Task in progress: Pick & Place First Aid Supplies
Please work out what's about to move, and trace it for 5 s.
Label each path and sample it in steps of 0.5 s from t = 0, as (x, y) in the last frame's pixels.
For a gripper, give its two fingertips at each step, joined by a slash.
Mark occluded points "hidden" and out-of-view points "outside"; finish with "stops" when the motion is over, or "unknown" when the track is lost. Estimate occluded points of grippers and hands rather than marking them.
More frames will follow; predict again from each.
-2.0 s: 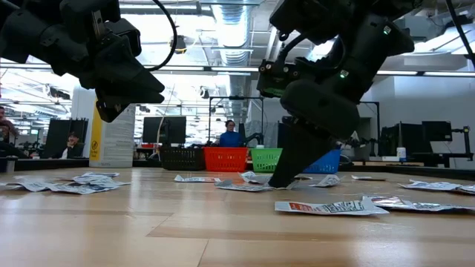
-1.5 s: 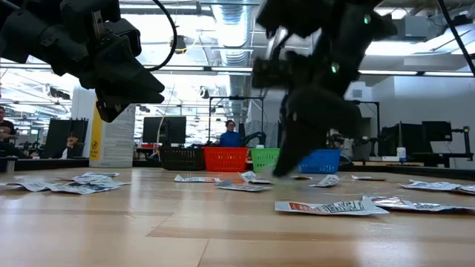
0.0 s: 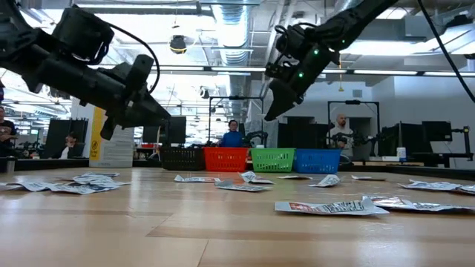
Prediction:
small white sachet: (265, 122) (270, 141) (270, 156) (270, 165) hidden hidden hidden hidden hidden hidden hidden
robot's left gripper: (166, 123)/(170, 118) (166, 123)/(170, 120) (168, 121)/(172, 117) (170, 120)/(173, 114) (171, 102)/(172, 96) (159, 78)/(157, 70) (159, 43)/(157, 36) (180, 36)/(179, 29) (209, 62)/(210, 58) (237, 69)/(239, 64) (206, 82)/(207, 78)
robot's right gripper: (266, 120)/(266, 120) (269, 140)/(269, 140) (267, 138)/(270, 138) (259, 136)/(261, 136) (260, 79)/(263, 81) (296, 29)/(297, 34) (349, 11)/(350, 17) (386, 40)/(388, 42) (380, 75)/(379, 79) (365, 92)/(361, 96) (347, 121)/(345, 122)

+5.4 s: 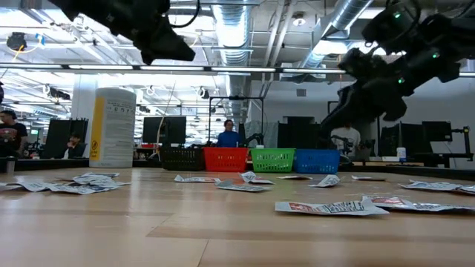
square white wipe packet: (295, 177) (295, 177) (295, 177) (296, 177) (289, 155) (270, 104) (250, 53) (233, 33) (227, 32) (231, 47) (230, 43)
robot's left gripper: (192, 59)/(193, 57) (184, 78)/(185, 76) (185, 78)/(186, 76) (185, 78)/(186, 76) (186, 75)/(188, 74) (200, 44)/(201, 41) (219, 44)/(218, 40) stops
robot's right gripper: (321, 128)/(319, 127) (303, 158)/(299, 156) (305, 188)/(299, 184) (304, 188)/(302, 186) (292, 151)/(292, 151) (271, 60)/(271, 60) (260, 19)/(260, 19) (241, 23)/(241, 23) (238, 18)/(238, 18) (239, 30)/(239, 30) (238, 27)/(238, 27)

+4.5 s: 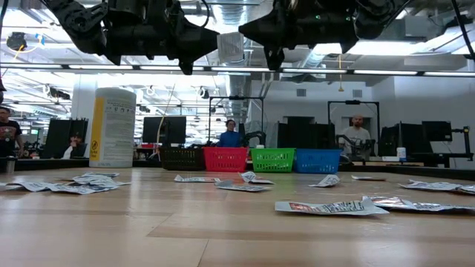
square white wipe packet: (231, 47) (230, 43) (230, 42) (230, 42) (229, 36) (229, 35) (228, 34) (227, 43) (226, 66) (209, 131) (189, 171)
robot's left gripper: (221, 44)/(219, 38) (221, 45)/(219, 39) (218, 58)/(216, 52) (217, 66)/(214, 54) (220, 45)/(216, 35) (220, 35)/(217, 26) (221, 38)/(220, 34) (221, 36)/(221, 36) (219, 65)/(219, 65) (219, 110)/(219, 110) (224, 108)/(224, 108)
robot's right gripper: (239, 30)/(239, 30) (238, 27)/(238, 27) (239, 26)/(239, 26) (239, 27)/(239, 27) (239, 21)/(239, 21) (237, 21)/(237, 21) (237, 19)/(237, 19) (237, 23)/(237, 23) (259, 97)/(261, 101) (277, 114)/(280, 119) (282, 116)/(285, 122)

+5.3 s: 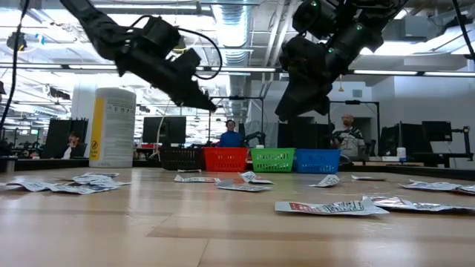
square white wipe packet: (189, 171) (189, 171) (189, 171) (189, 171) (189, 171) (189, 171) (191, 171) (199, 172) (207, 176) (207, 175) (204, 169)
robot's left gripper: (215, 109)/(215, 109) (182, 145)/(182, 146) (181, 160)/(182, 162) (184, 157)/(185, 159) (185, 155)/(186, 157) (185, 155)/(186, 157) (184, 165)/(184, 167) (190, 175)/(190, 176) (203, 164)/(203, 164) (204, 164)/(203, 164) (194, 176)/(193, 177)

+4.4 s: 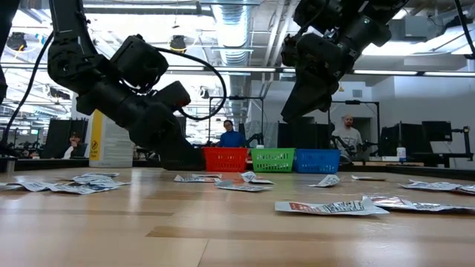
square white wipe packet: (207, 176) (205, 170) (202, 164) (199, 137) (195, 76) (186, 14) hidden hidden hidden (214, 26) (228, 77)
robot's left gripper: (204, 163)/(204, 163) (194, 175)/(193, 176) (190, 180)/(190, 180) (213, 149)/(213, 149) (217, 91)/(217, 91) (186, 10)/(186, 9) outside outside outside (213, 24)/(212, 23) (228, 73)/(228, 72)
robot's right gripper: (283, 116)/(285, 120) (283, 116)/(285, 120) (283, 116)/(285, 120) (283, 116)/(285, 121) (283, 116)/(285, 121) (270, 107)/(272, 111) (268, 107)/(271, 111) (268, 109)/(271, 112) (268, 110)/(271, 113) (272, 114)/(276, 117) (277, 120)/(282, 122)

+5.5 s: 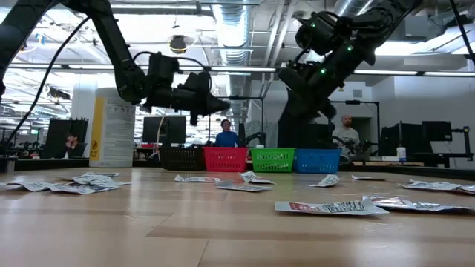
square white wipe packet: (228, 111) (233, 125) (229, 156) hidden hidden hidden hidden hidden hidden hidden hidden
robot's left gripper: (228, 105)/(228, 105) (233, 118)/(234, 118) (229, 124)/(232, 121) (218, 100)/(219, 98) (192, 95)/(192, 92) (190, 91)/(189, 88) stops
robot's right gripper: (280, 125)/(285, 127) (281, 127)/(286, 130) (281, 127)/(286, 130) (307, 144)/(311, 145) (362, 163)/(361, 161) (370, 177)/(367, 171) (369, 180)/(365, 176) (331, 136)/(331, 134) (352, 120)/(355, 122) (367, 160)/(368, 160) (374, 188)/(373, 185)

